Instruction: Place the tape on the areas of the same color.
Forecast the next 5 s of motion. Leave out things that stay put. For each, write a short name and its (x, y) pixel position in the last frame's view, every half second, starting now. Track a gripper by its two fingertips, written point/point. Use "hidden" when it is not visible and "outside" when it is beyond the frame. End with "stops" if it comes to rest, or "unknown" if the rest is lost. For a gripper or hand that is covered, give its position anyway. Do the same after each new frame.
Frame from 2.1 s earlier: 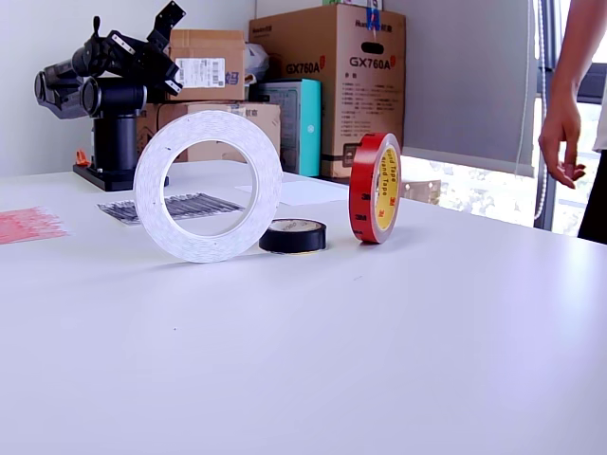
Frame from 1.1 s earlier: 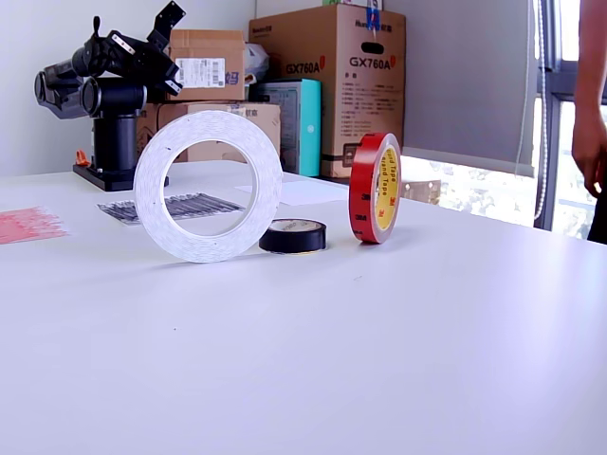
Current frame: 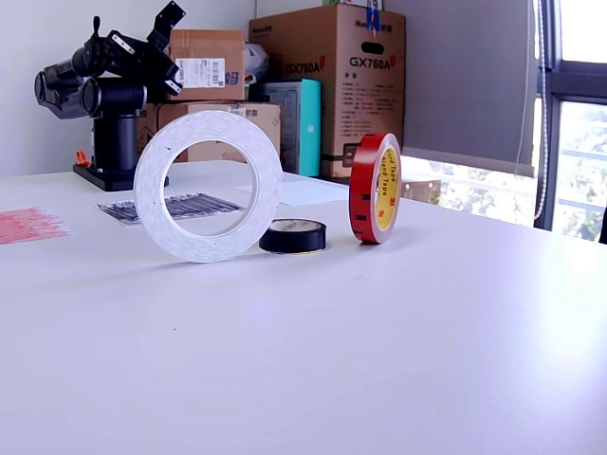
black robot gripper: (174, 93)/(178, 91) (174, 88)/(178, 86) (181, 13)/(186, 11) outside outside outside outside outside (301, 48)/(309, 46) (309, 105)/(317, 103) (326, 125)/(334, 122)

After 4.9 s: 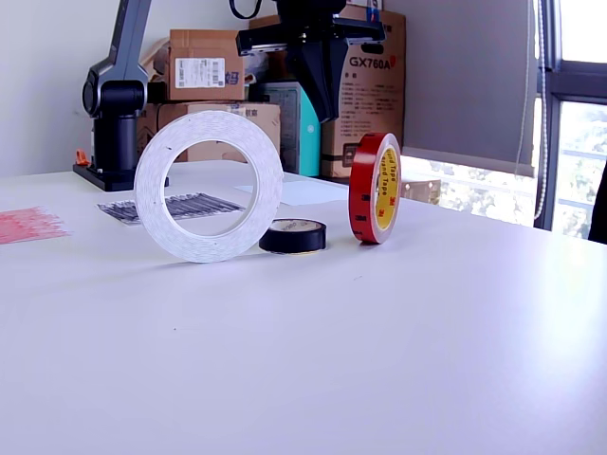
red tape roll: (375, 189) (375, 189) (381, 189) (410, 196) (423, 216) (435, 235) (440, 243) (440, 243) (439, 243) (384, 155) (316, 45)
black robot gripper: (325, 121)/(334, 118) (326, 136)/(335, 134) (342, 149)/(350, 147) (399, 183)/(408, 181) (398, 186)/(412, 183) (398, 188)/(417, 185) (390, 197)/(432, 188) (377, 226)/(427, 216) (369, 247)/(408, 240) outside outside

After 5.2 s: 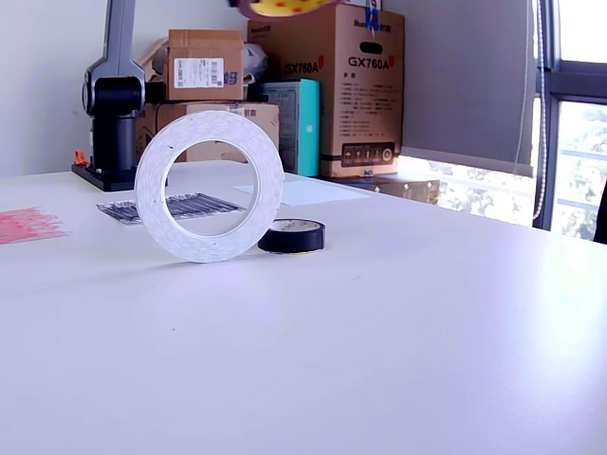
red tape roll: (288, 1) (157, 35) (26, 70) (0, 139) (5, 181) (9, 191) (6, 200) (3, 208) (4, 213) (4, 217) (5, 219)

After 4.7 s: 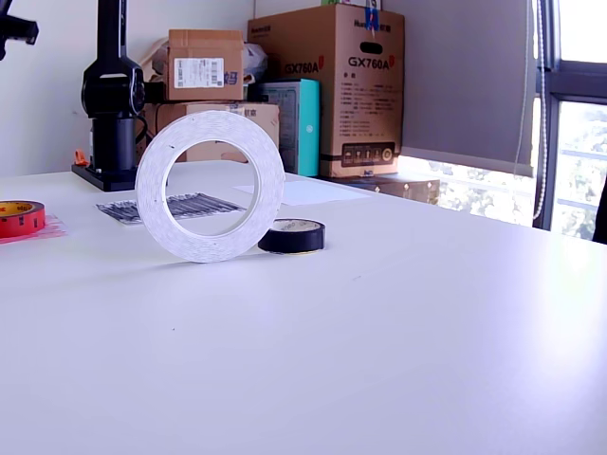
white tape roll: (209, 187) (209, 187) (209, 187) (209, 187) (210, 187) (252, 250) (256, 271) stops
black robot gripper: outside outside outside (182, 126)/(190, 125) (191, 145)/(199, 144) (202, 131)/(212, 128) (184, 140)/(195, 138) (163, 168)/(194, 165) (143, 198)/(199, 193) (144, 216)/(204, 211) (151, 231)/(209, 227)

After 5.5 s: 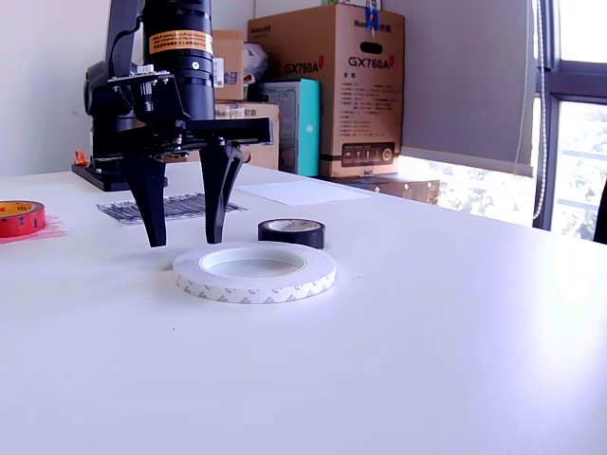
white tape roll: (254, 272) (243, 261) (232, 251) (268, 152) (326, 75) (344, 129) (318, 165) (305, 173) (305, 177) (305, 181) (304, 187)
black tape roll: (292, 236) (287, 232) (283, 227) stops
black robot gripper: (158, 246)/(214, 243) (154, 246)/(200, 244) (150, 246)/(187, 245) (191, 156)/(222, 151) (270, 81)/(292, 73) (323, 131)/(335, 126) (299, 168)/(310, 164) (286, 177)/(299, 173) (286, 182)/(298, 178) (286, 187)/(298, 183) (285, 190)/(298, 186)

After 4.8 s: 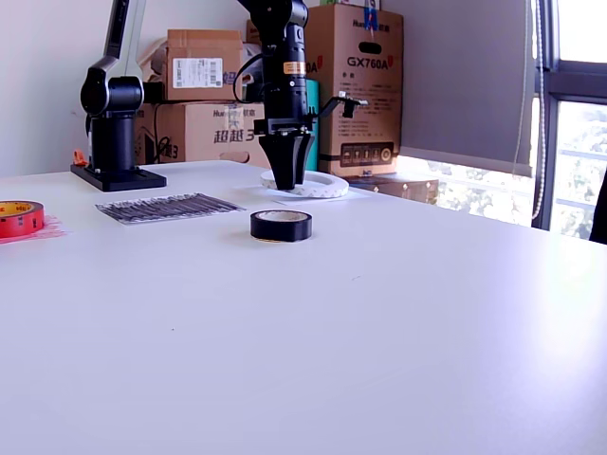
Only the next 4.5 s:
black robot gripper: (285, 190)/(298, 186) (286, 184)/(301, 180) (289, 147)/(309, 145) (247, 106)/(282, 107) (152, 144)/(198, 142) (188, 170)/(233, 167) (224, 195)/(267, 191) (244, 206)/(285, 202) (239, 219)/(281, 215) (241, 222)/(282, 218)

